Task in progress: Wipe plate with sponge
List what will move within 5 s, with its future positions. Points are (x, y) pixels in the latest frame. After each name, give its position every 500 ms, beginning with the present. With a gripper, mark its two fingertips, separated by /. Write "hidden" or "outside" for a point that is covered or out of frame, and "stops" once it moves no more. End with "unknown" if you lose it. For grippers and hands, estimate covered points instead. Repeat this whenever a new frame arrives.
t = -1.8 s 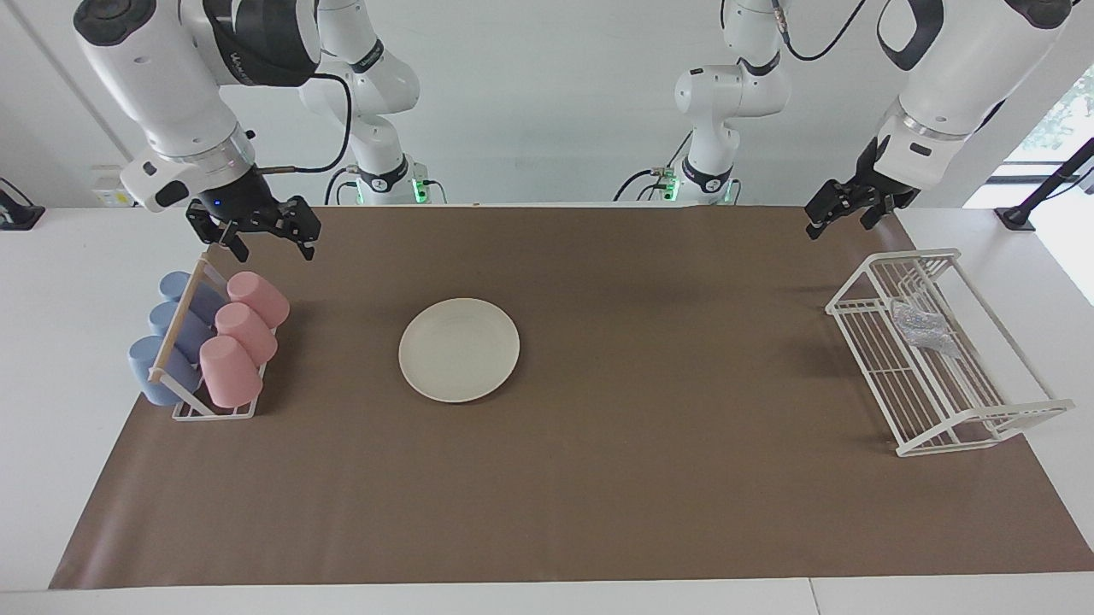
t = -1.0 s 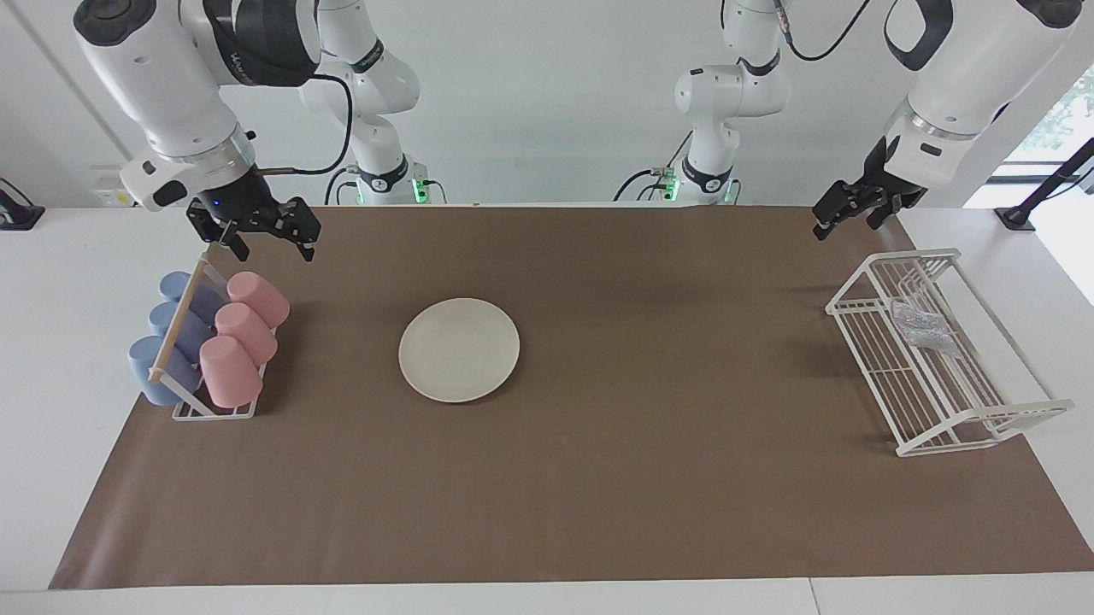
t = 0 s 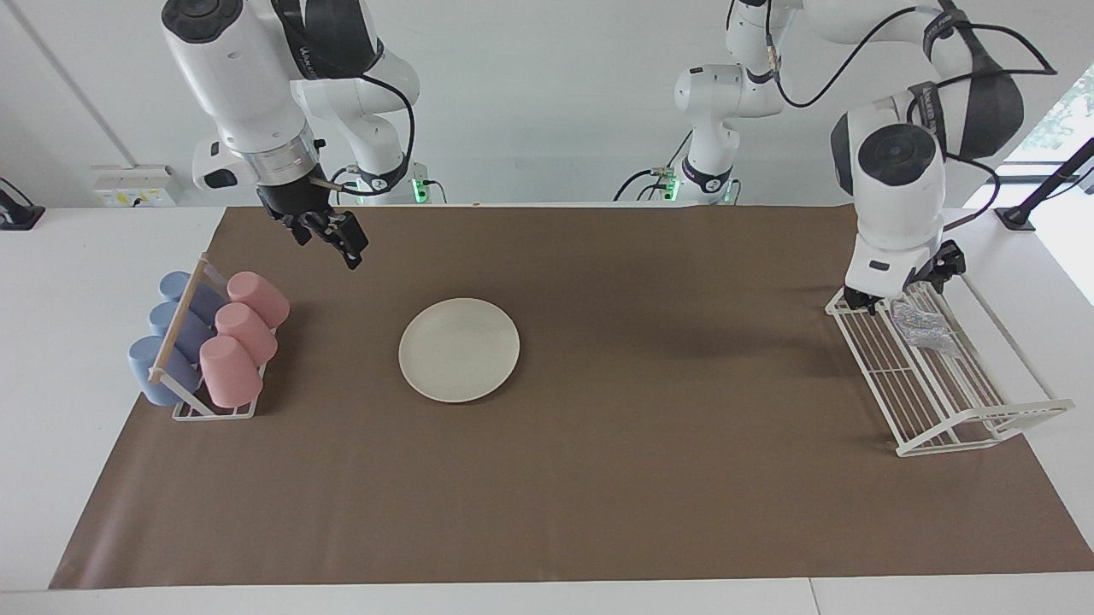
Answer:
silver mesh sponge: (925, 328) (925, 328) (925, 328) (930, 332) (942, 324) (852, 291) (779, 264) (694, 245) (626, 238) (610, 240) (601, 242)
robot's left gripper: (874, 306)/(935, 284) (891, 346)/(953, 328) (894, 344)/(947, 326) (918, 335)/(923, 333) (929, 322)/(933, 320) (849, 287)/(852, 286) (779, 260)/(781, 260) (686, 240)/(687, 241) (641, 238)/(640, 240) (622, 239)/(621, 241) (622, 239)/(622, 241)
robot's right gripper: (308, 243)/(355, 265) (372, 227)/(400, 263) (424, 211)/(437, 252) (433, 210)/(446, 251) (437, 209)/(451, 249) (445, 206)/(457, 247) (458, 210)/(466, 250) (485, 195)/(498, 238) (512, 225)/(525, 270) (572, 216)/(588, 259) (590, 224)/(606, 265)

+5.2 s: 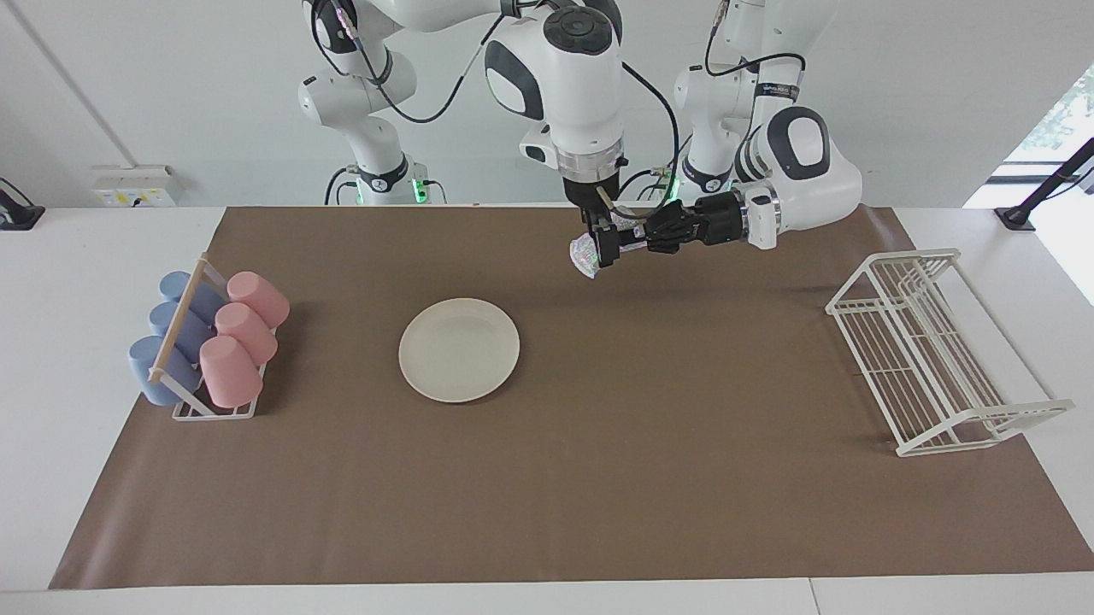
silver mesh sponge: (600, 243) (604, 243) (606, 246) (596, 261) (557, 293) (494, 314) (482, 321) (448, 335) (459, 335) (493, 328) (445, 345)
robot's left gripper: (622, 239)/(622, 240) (622, 239)/(622, 240) (623, 239)/(623, 241) (626, 224)/(625, 244) (634, 221)/(632, 248) (642, 236)/(656, 256) (665, 254)/(695, 269) (706, 267)/(747, 277) (715, 270)/(757, 278) stops
robot's right gripper: (588, 221)/(604, 262) (595, 239)/(601, 255) (601, 248)/(603, 252) (585, 269)/(586, 272) (533, 315)/(533, 318) (480, 322)/(481, 324) (472, 334)/(473, 336) (432, 347)/(434, 349) (440, 345)/(441, 347) (495, 331)/(496, 334) (434, 356)/(435, 358)

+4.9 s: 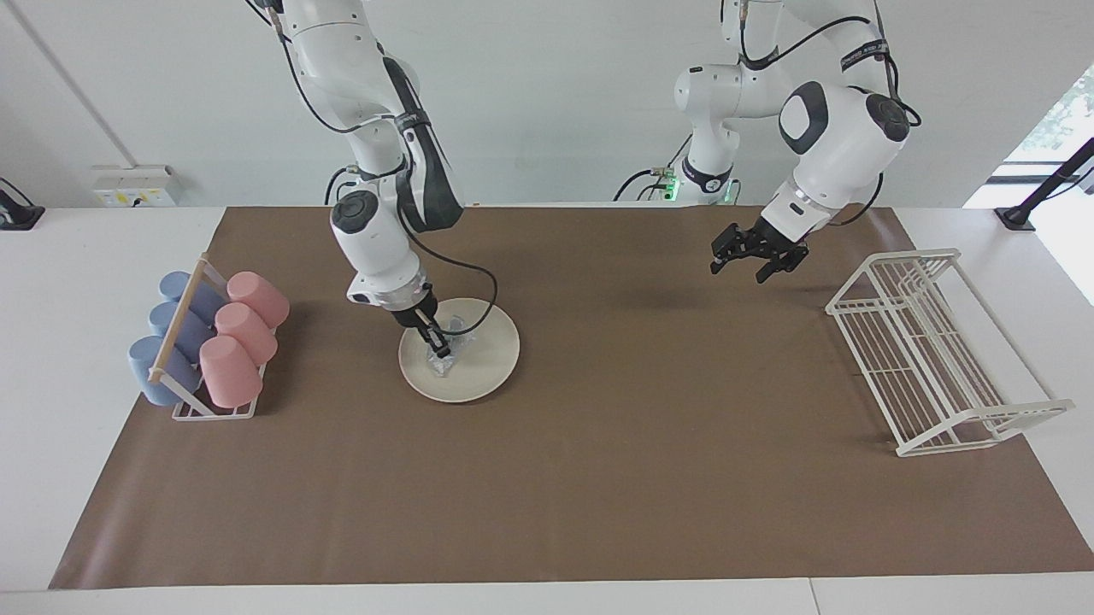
silver mesh sponge: (444, 345) (448, 345) (493, 332) (515, 320) (552, 281) (587, 238) stops
robot's left gripper: (715, 271)/(757, 279) (715, 272)/(757, 279) (715, 273)/(757, 280) (715, 273)/(757, 280) (694, 266)/(725, 276) (665, 236)/(677, 261) (641, 217)/(650, 250) (605, 219)/(619, 252) (598, 229)/(606, 246) (600, 237)/(601, 239) (602, 238)/(603, 239)
robot's right gripper: (447, 351)/(449, 353) (444, 353)/(445, 355) (495, 336)/(496, 339) (512, 332)/(513, 335) (532, 296)/(533, 298) (577, 242)/(578, 245) (573, 249)/(574, 251) (573, 249)/(574, 252) (573, 249)/(574, 252) (573, 250)/(574, 253) (548, 246)/(563, 268)

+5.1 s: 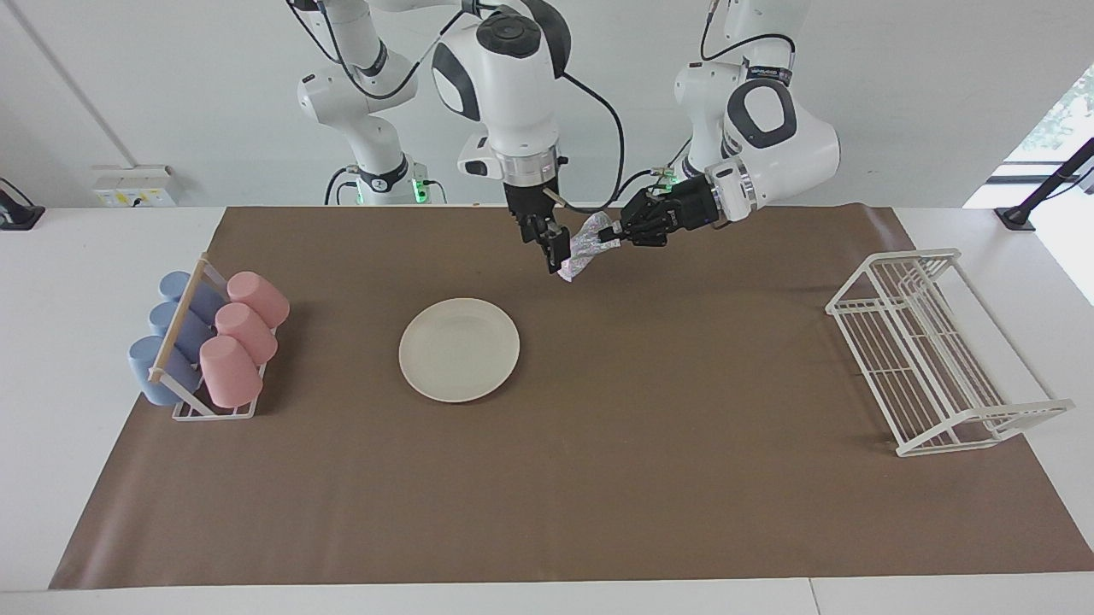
silver mesh sponge: (586, 246) (598, 251) (642, 263) (693, 263) (766, 257) (833, 257) (898, 274) (933, 306) (933, 329) stops
robot's left gripper: (603, 238)/(603, 239) (618, 249)/(619, 250) (650, 261)/(652, 261) (693, 257)/(695, 257) (759, 251)/(761, 250) (819, 250)/(821, 249) (878, 280)/(880, 279) (931, 317)/(934, 315) (913, 333)/(915, 331) (911, 337)/(914, 335) (900, 347)/(925, 329)
robot's right gripper: (531, 244)/(553, 270) (404, 261)/(455, 275) (326, 263)/(384, 266) (301, 257)/(360, 255) (271, 253)/(333, 252) (258, 246)/(321, 244) (237, 246)/(300, 244) stops

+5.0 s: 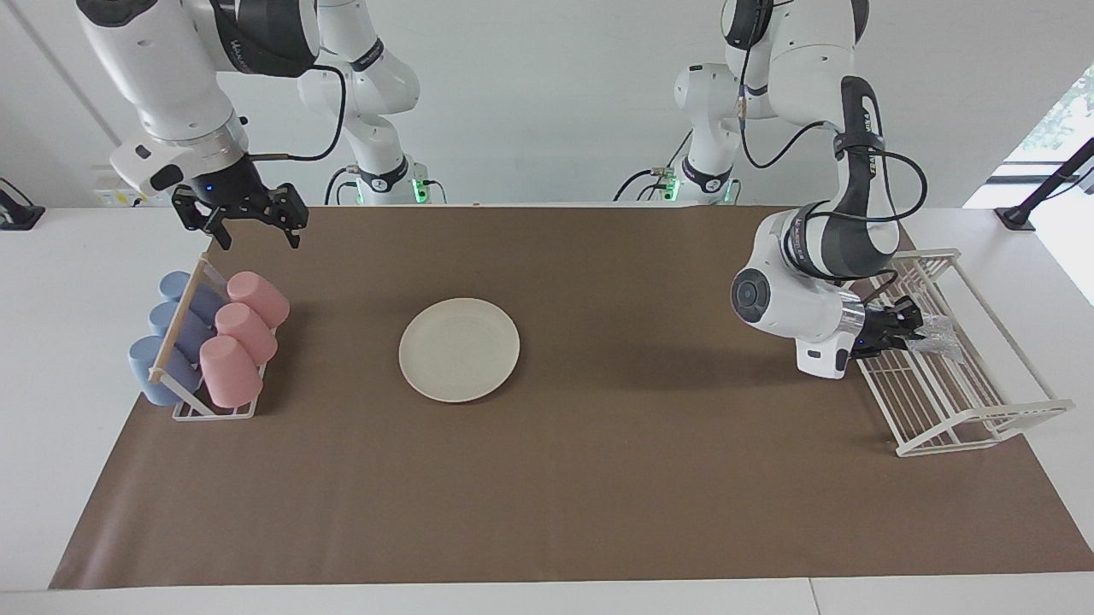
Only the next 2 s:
robot's left gripper: (901, 347)/(925, 330) (884, 351)/(934, 319) (874, 318)/(930, 288) (852, 247)/(905, 229) (814, 221)/(866, 212)

